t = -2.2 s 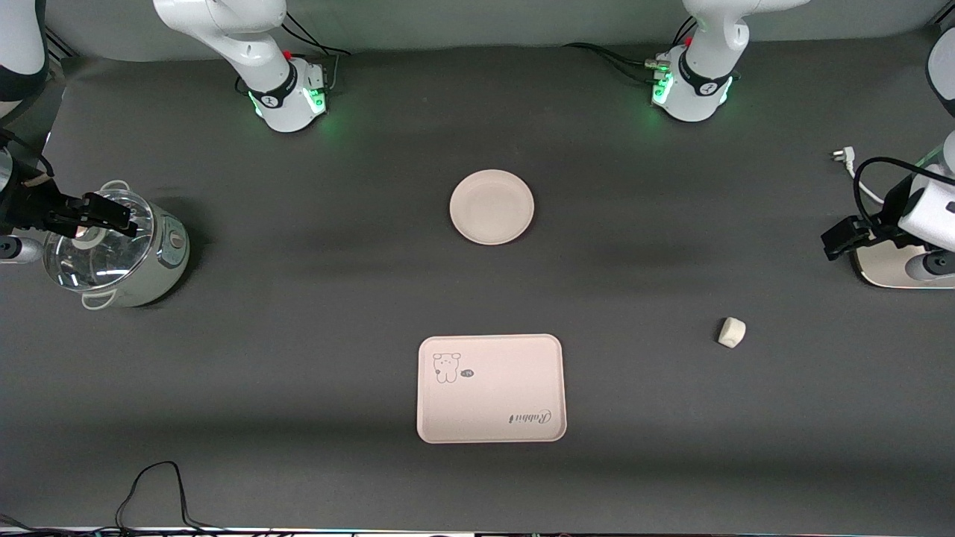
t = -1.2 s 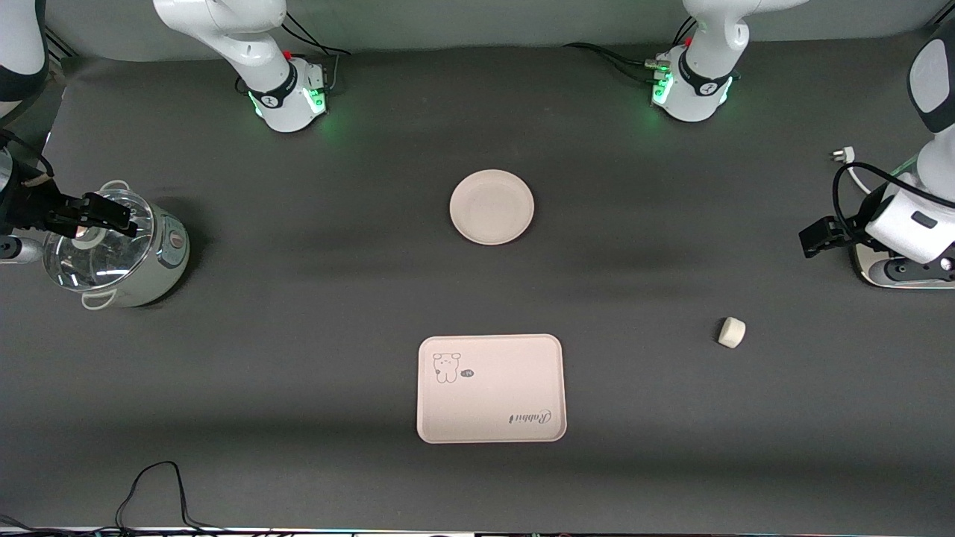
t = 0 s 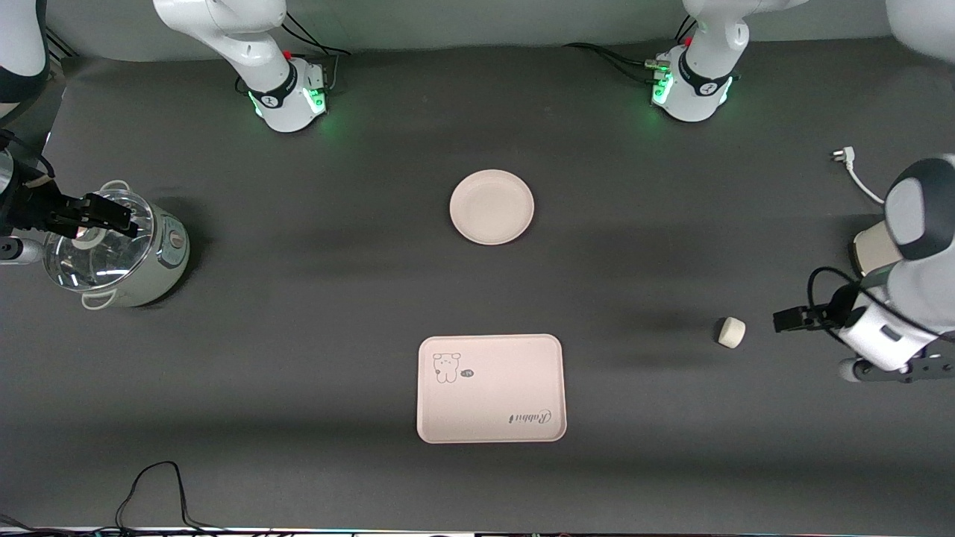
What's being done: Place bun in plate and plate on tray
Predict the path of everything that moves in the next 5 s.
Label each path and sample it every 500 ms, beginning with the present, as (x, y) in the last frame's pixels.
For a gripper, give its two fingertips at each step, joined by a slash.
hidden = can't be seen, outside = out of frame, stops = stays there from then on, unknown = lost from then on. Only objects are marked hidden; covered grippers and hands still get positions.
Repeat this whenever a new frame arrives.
white bun: (731, 333) (731, 333) (731, 333) (732, 334) (757, 318) (771, 279) (703, 255) (635, 231) hidden hidden hidden
robot's left gripper: (779, 326)/(832, 323) (740, 341)/(783, 338) (710, 336)/(749, 334) (714, 334)/(740, 332) (735, 327)/(747, 326) (820, 237)/(838, 236) (833, 208)/(854, 207) (670, 228)/(689, 226) (531, 208)/(547, 204) (485, 214)/(498, 211) (489, 218)/(501, 214)

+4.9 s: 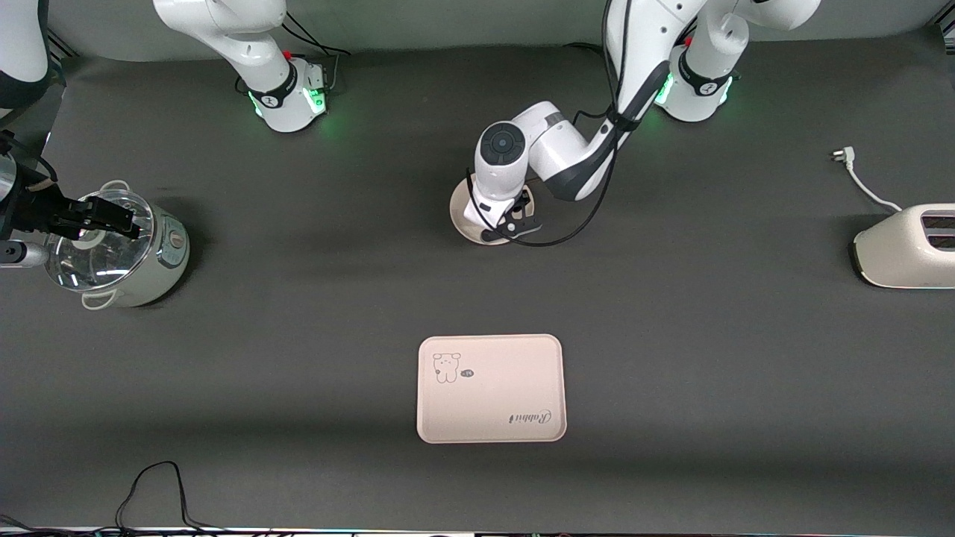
robot's left gripper: (490, 219)/(502, 215) (483, 212)/(499, 207) (478, 221)/(514, 208) (561, 264)/(603, 245) (679, 280)/(729, 262) (803, 261)/(861, 247) (821, 245)/(883, 232) (828, 245)/(889, 231) (822, 246)/(883, 233) stops
robot's right gripper: (81, 234)/(135, 234) (81, 234)/(135, 234) (81, 234)/(135, 234) (87, 233)/(142, 232) (169, 219)/(223, 212) (308, 182)/(362, 180) (385, 146)/(438, 139) (409, 159)/(457, 152) (420, 187)/(461, 182) (431, 210)/(468, 204) (439, 217)/(473, 213)

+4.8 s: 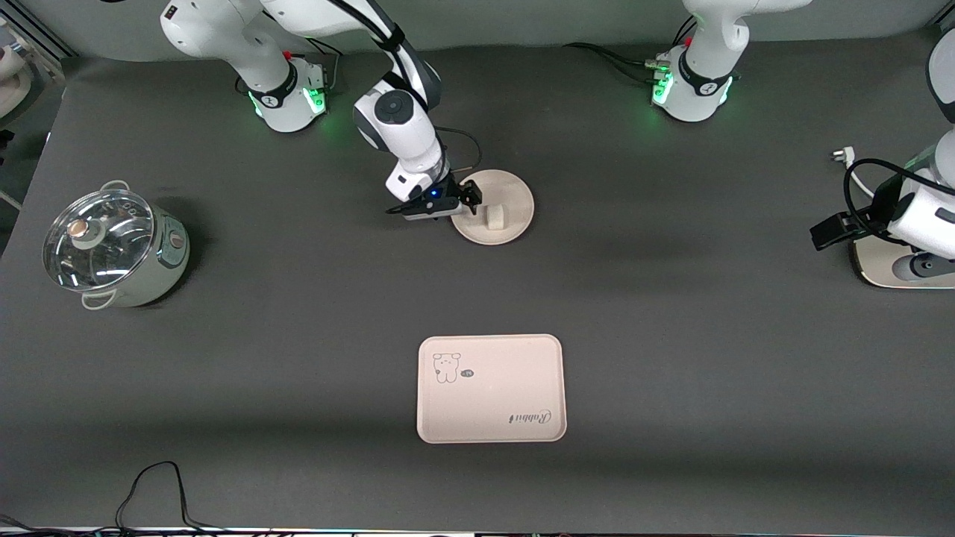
white bun: (495, 216) (495, 216) (495, 216) (496, 219) (500, 228) (494, 223) (499, 246) (494, 325) (493, 378) (497, 393) (498, 396)
round white plate: (491, 207) (491, 207) (491, 207) (493, 210) (495, 219) (491, 214) (496, 236) (491, 315) (491, 368) (496, 382) (497, 383)
robot's right gripper: (437, 217)/(472, 212) (438, 218)/(472, 214) (444, 221)/(468, 218) (453, 221)/(459, 220) (455, 222)/(456, 222) (444, 216)/(446, 215) (448, 234)/(450, 234) (434, 322)/(436, 322) (444, 364)/(445, 364) (451, 376)/(452, 376) (438, 378)/(461, 381)

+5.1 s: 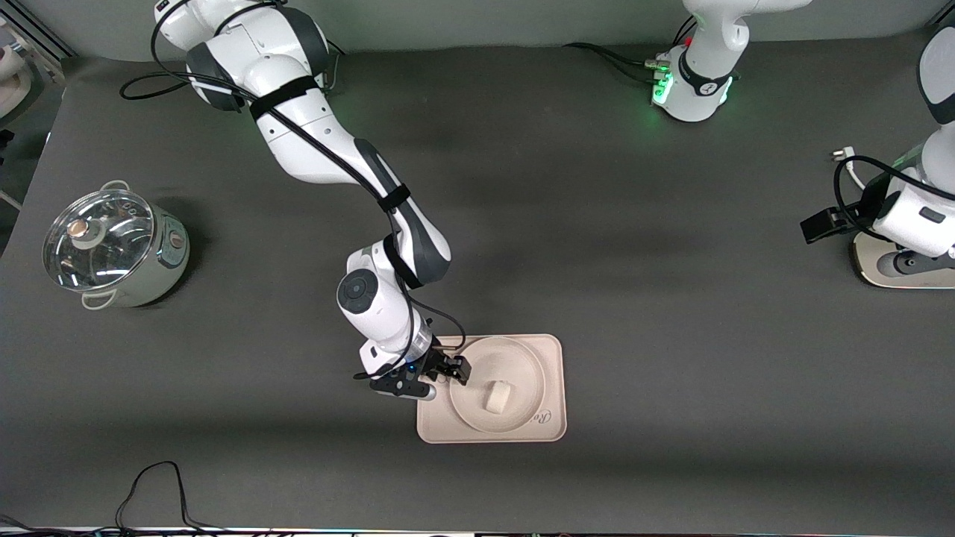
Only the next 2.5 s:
robot's left gripper: (810, 237)/(870, 225) (809, 237)/(870, 225) (806, 237)/(866, 225) (812, 226)/(873, 214) (825, 214)/(889, 205) (825, 214)/(890, 204)
robot's right gripper: (436, 378)/(463, 381) (417, 355)/(457, 359) (298, 300)/(346, 302) (140, 249)/(197, 241) (73, 251)/(131, 243) (72, 251)/(130, 243)

